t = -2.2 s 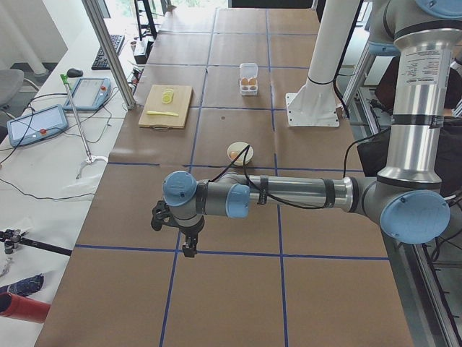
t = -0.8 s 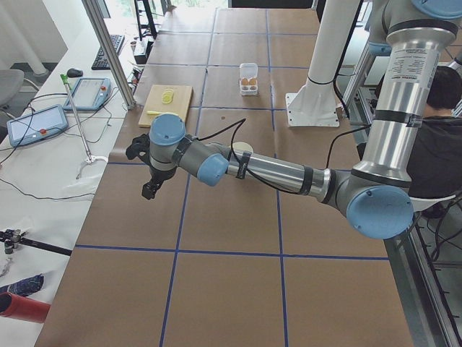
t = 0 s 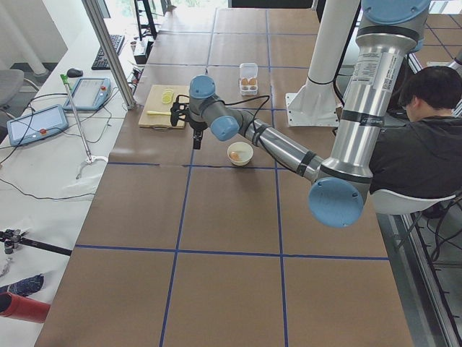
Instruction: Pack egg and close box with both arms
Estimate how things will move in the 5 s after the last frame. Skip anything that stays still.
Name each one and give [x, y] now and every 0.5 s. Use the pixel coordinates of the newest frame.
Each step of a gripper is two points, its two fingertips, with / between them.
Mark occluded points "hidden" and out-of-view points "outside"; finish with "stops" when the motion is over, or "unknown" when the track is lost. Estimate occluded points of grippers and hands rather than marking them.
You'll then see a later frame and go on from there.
robot's left gripper: [198, 148]/[200, 130] [223, 149]/[222, 133] [233, 154]/[231, 139] [237, 158]/[235, 144] [239, 160]/[238, 147] [239, 162]/[237, 150] [239, 162]/[237, 150] [239, 162]/[237, 151] stops

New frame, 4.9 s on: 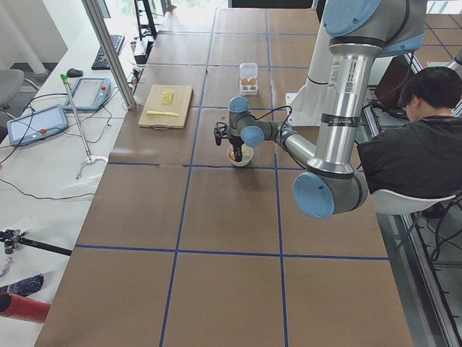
brown egg: [233, 155] [231, 154] [229, 154] [228, 154] [226, 153] [225, 153] [223, 152] [220, 152] [221, 150] [222, 147] [225, 133]
small white bowl: [240, 155] [237, 154] [234, 153] [232, 152] [231, 152] [231, 152] [230, 151] stops
robot's left gripper: [237, 163]/[236, 153] [237, 163]/[236, 154] [236, 156]/[236, 155] [236, 157]/[235, 151] [236, 158]/[235, 149] [230, 157]/[229, 147] [225, 158]/[223, 148] [224, 159]/[222, 149] [223, 159]/[221, 150] [223, 157]/[221, 148] [229, 146]/[227, 138]

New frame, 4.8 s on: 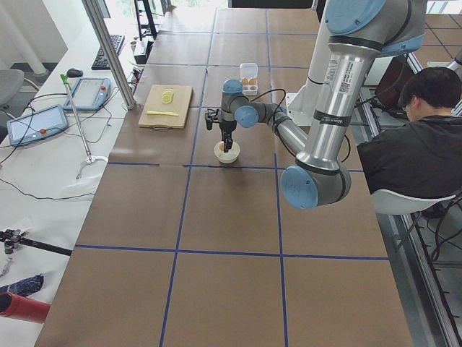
brown egg: [223, 146] [227, 118] [230, 91] [235, 85] [241, 83] [244, 82] hidden hidden hidden hidden hidden
robot's left gripper: [226, 153]/[224, 144] [229, 132]/[227, 123] [232, 96]/[230, 85] [246, 82]/[244, 71] [249, 81]/[247, 71] [248, 82]/[247, 72] [248, 86]/[246, 70] [241, 83]/[239, 66] [233, 89]/[231, 72] [217, 96]/[216, 80] [192, 107]/[195, 91]
robot's right gripper: [229, 1]/outside [229, 1]/outside [229, 1]/outside [229, 1]/outside [229, 1]/outside [229, 2]/outside [229, 2]/outside [228, 3]/outside [226, 11]/[227, 9] [230, 36]/[232, 34] [244, 52]/[244, 52]

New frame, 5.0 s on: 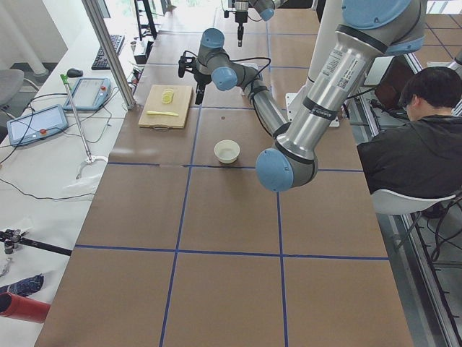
robot's left gripper: [191, 107]/[194, 92] [187, 110]/[191, 94] [186, 115]/[192, 100] [186, 136]/[192, 121] [172, 170]/[183, 155] [161, 207]/[176, 189] [176, 243]/[191, 221] [183, 259]/[196, 235] [188, 256]/[195, 231] [194, 251]/[198, 225] [198, 252]/[202, 227]
robot's right gripper: [245, 53]/[245, 53] [250, 67]/[250, 67] [249, 80]/[249, 80] [242, 77]/[243, 76] [232, 62]/[233, 57] [219, 40]/[218, 32] [226, 13]/[224, 6] [232, 8]/[232, 1] [236, 8]/[235, 2] [237, 7]/[237, 2] [235, 3]/outside

